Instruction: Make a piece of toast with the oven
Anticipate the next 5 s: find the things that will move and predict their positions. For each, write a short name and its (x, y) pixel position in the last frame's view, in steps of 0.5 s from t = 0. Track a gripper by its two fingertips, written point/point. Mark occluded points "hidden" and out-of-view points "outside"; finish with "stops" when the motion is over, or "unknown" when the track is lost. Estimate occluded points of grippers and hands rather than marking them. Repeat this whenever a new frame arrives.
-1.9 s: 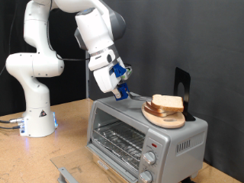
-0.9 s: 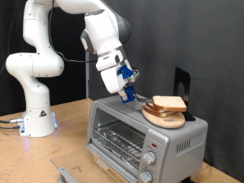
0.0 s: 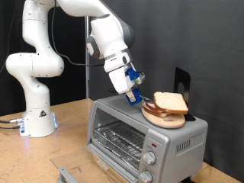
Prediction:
slice of white bread: (170, 103) (171, 103) (169, 102) (168, 101) (169, 102) (169, 103) (170, 103) (170, 102) (166, 101) (157, 102) (155, 103)
fork with blue grip block: (140, 97) (141, 98) (140, 98) (140, 97) (140, 98) (140, 99) (141, 100) (140, 100) (134, 101) (124, 102) (121, 102)
gripper: (134, 99)/(136, 97) (135, 100)/(136, 98) (135, 100)/(136, 98) (135, 99)/(135, 97) (134, 100)/(135, 99) (135, 102)/(136, 100) (135, 102)/(137, 100) (135, 102)/(136, 100) (129, 103)/(130, 102) (118, 104)/(118, 103) (116, 105)/(116, 103)

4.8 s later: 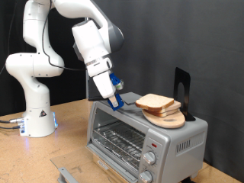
slice of white bread: (154, 102) (155, 103) (157, 104) (160, 103) (162, 102) (164, 101) (165, 100) (163, 100) stops
fork with blue grip block: (121, 102) (121, 102) (125, 101) (129, 101) (133, 100) (137, 99) (137, 98) (132, 96) (126, 95) (119, 95) (113, 95)
gripper: (116, 105)/(117, 103) (116, 105)/(117, 103) (119, 104)/(120, 102) (124, 104)/(125, 102) (128, 103)/(129, 101) (133, 102)/(134, 100) (134, 100)/(135, 99) (126, 99)/(127, 97) (120, 98)/(121, 95) (114, 98)/(115, 96) (105, 98)/(106, 96)

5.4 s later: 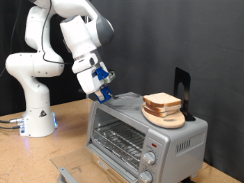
slice of white bread: (162, 100) (162, 100) (162, 100) (163, 100) (163, 100) (163, 100) (163, 100) (165, 99) (166, 99) stops
fork with blue grip block: (110, 95) (109, 98) (113, 99) (116, 97) (116, 96) (115, 95) (115, 94) (116, 94) (120, 93) (123, 94) (124, 95)
gripper: (103, 98)/(105, 96) (100, 101)/(103, 99) (106, 102)/(109, 100) (110, 100)/(112, 97) (110, 98)/(112, 96) (108, 98)/(110, 96) (108, 97)/(110, 95) (109, 96)/(111, 94) (113, 96)/(115, 94) (117, 96)/(119, 94) (118, 98)/(120, 96)

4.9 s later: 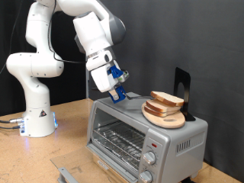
slice of white bread: (167, 99) (167, 99) (166, 99) (166, 99) (166, 99) (167, 99) (167, 99) (166, 99) (165, 97) (159, 90) (153, 86)
fork with blue grip block: (124, 95) (125, 96) (126, 97) (127, 95) (128, 93) (133, 91) (139, 93) (141, 94) (139, 93) (133, 88) (127, 86)
gripper: (118, 98)/(119, 96) (121, 98)/(123, 97) (121, 100)/(122, 99) (121, 100)/(122, 99) (120, 96)/(122, 94) (127, 93)/(129, 91) (133, 95)/(134, 93) (136, 97)/(138, 95) (135, 96)/(136, 93) (127, 92)/(128, 88) (124, 89)/(125, 86)

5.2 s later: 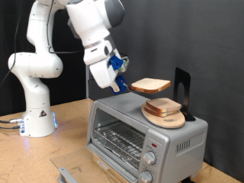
slice of white bread: (151, 85) (130, 87) (110, 89) (97, 99) (86, 112) (75, 131) (72, 143) (77, 143) (82, 143) (95, 142) (99, 142)
fork with blue grip block: (125, 85) (104, 87) (83, 90) (70, 99) (58, 111) (46, 129) (43, 141) (49, 142) (55, 142) (70, 141) (74, 140)
gripper: (118, 89)/(120, 85) (93, 93)/(95, 89) (73, 95)/(75, 91) (70, 95)/(71, 91) (54, 110)/(56, 106) (33, 135)/(37, 130) (32, 147)/(36, 141) (43, 147)/(45, 142) (47, 146)/(49, 141) (63, 146)/(64, 141) (70, 144)/(71, 139)

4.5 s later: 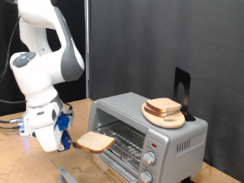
slice of white bread: (95, 142) (99, 142) (100, 143) (100, 143) (103, 141) (108, 138) (108, 138) (105, 141) (102, 143) (104, 142) (108, 138)
fork with blue grip block: (70, 141) (74, 140) (75, 140) (75, 140) (79, 137) (84, 134) (83, 134) (78, 137) (75, 139) (79, 137) (86, 134)
gripper: (63, 146)/(64, 141) (70, 144)/(71, 139) (68, 145)/(70, 140) (68, 145)/(69, 140) (73, 141)/(74, 136) (79, 137)/(80, 133) (79, 138)/(80, 133) (69, 142)/(70, 137) (69, 142)/(70, 138) (73, 141)/(74, 137) (82, 137)/(83, 133)

